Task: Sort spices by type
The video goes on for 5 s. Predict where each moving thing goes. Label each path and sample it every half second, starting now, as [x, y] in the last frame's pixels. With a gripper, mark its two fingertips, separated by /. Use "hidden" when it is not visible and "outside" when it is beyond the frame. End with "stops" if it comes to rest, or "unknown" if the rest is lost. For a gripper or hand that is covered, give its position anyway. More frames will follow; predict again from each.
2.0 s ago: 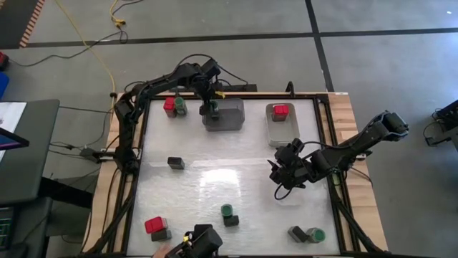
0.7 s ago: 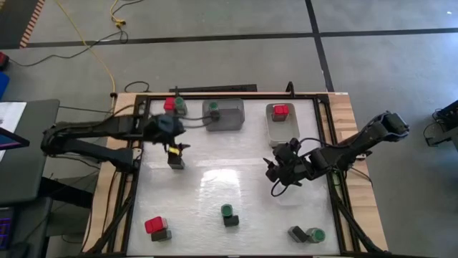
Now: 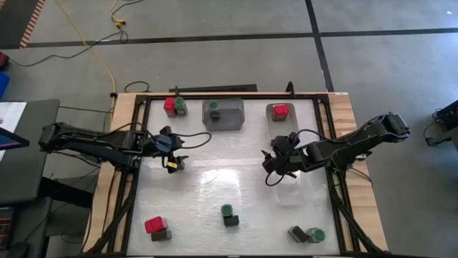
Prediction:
robot's right gripper: [262, 150]/[272, 140] [262, 147]/[273, 138] [261, 147]/[274, 136] [261, 145]/[274, 134] [266, 149]/[279, 138] [290, 177]/[304, 168] [312, 209]/[329, 200] [313, 233]/[326, 218] [312, 239]/[325, 224] [316, 242]/[327, 226] [313, 239]/[323, 226]

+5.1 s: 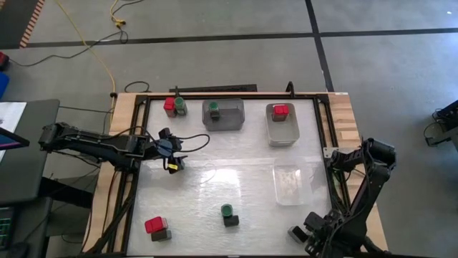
robot's right gripper: [313, 239]/[322, 227] [317, 236]/[323, 227] [312, 210]/[317, 199] [268, 164]/[270, 154] [239, 142]/[240, 132] [235, 146]/[234, 137] [234, 148]/[234, 140] [234, 150]/[234, 139] [234, 147]/[235, 135] [245, 148]/[247, 135] [258, 160]/[262, 148]

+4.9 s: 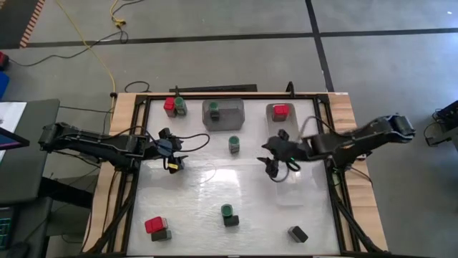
robot's left gripper: [184, 142]/[188, 155] [185, 144]/[189, 158] [185, 143]/[192, 157] [207, 132]/[212, 147] [233, 127]/[237, 144] [238, 129]/[240, 144] [235, 132]/[238, 147] [235, 136]/[238, 150] [235, 136]/[238, 150] [235, 139]/[237, 147] [235, 137]/[235, 145]
robot's right gripper: [257, 158]/[262, 146] [259, 167]/[263, 155] [264, 171]/[267, 158] [270, 170]/[274, 157] stops

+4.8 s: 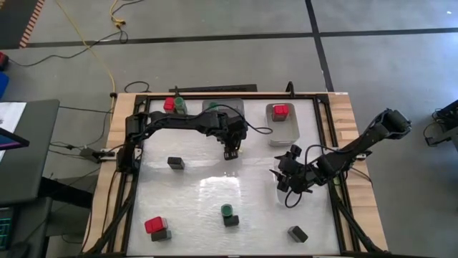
green-capped spice jar: [234, 145] [235, 128] [231, 113] [230, 113] stops
robot's left gripper: [235, 139]/[236, 147] [239, 122]/[239, 130] [231, 105]/[232, 112] [232, 106]/[232, 113] [230, 105]/[230, 113] stops

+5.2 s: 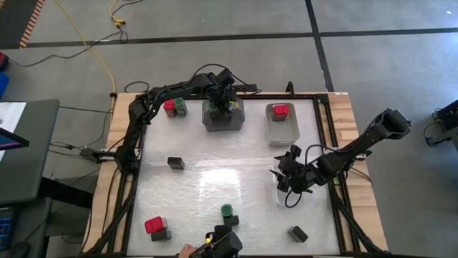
robot's left gripper: [229, 104]/[229, 113] [229, 103]/[229, 114] [227, 101]/[227, 112] [222, 97]/[222, 108] [198, 105]/[201, 116] [171, 117]/[177, 128] [168, 119]/[174, 129] [167, 116]/[176, 130] [162, 108]/[175, 119] [154, 101]/[170, 106] [161, 100]/[174, 104]

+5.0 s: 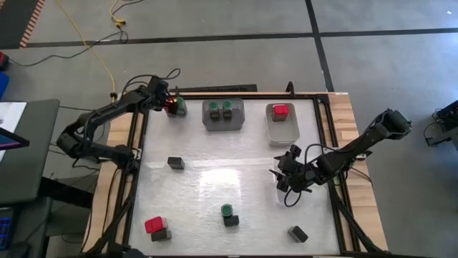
red-lidded spice container: [170, 108] [171, 107] [171, 107] [172, 107] [171, 107] [169, 104] [202, 116] [229, 134] [240, 143] stops
robot's left gripper: [161, 100]/[174, 104] [163, 99]/[176, 103] [164, 100]/[177, 104] [166, 101]/[179, 104] [167, 104]/[175, 106] [164, 101]/[172, 105] [199, 111]/[204, 118] [231, 128]/[234, 137] [240, 140]/[241, 149] stops

